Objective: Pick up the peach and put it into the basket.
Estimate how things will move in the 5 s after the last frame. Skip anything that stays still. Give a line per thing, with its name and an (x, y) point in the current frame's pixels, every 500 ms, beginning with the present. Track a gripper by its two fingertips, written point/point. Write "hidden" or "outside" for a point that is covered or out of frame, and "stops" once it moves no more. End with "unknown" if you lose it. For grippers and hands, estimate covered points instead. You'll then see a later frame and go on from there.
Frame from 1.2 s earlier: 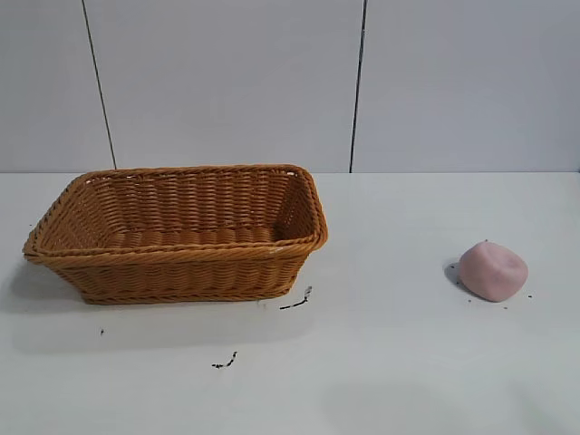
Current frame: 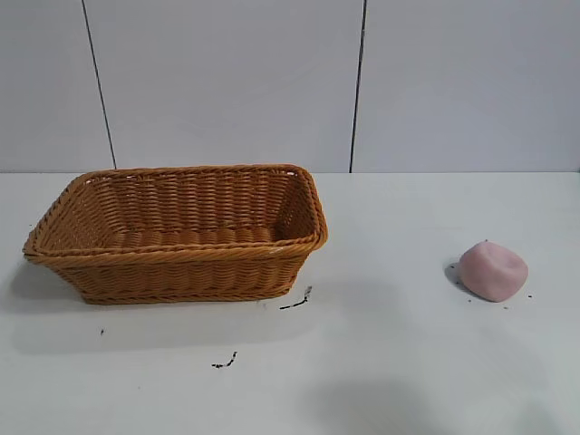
pink peach: (493, 271) (493, 271) (493, 271) (493, 271) (482, 253) (438, 179) (394, 105) (335, 95) (258, 168) (184, 237) (187, 236)
black robot gripper: outside outside (467, 217)/(551, 207) (455, 253)/(536, 243) (438, 263)/(513, 253) (405, 188)/(463, 177) (373, 113)/(412, 102) (320, 97)/(358, 83) (243, 157)/(297, 135) (172, 210)/(242, 182) (239, 121)/(312, 106)

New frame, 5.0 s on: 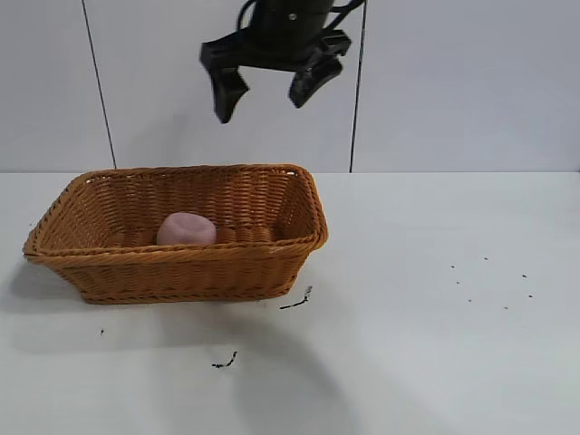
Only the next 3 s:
black robot gripper: (224, 122)/(297, 106) (409, 108)/(480, 103) (449, 101)/(529, 99) (524, 102)/(563, 102) outside outside outside

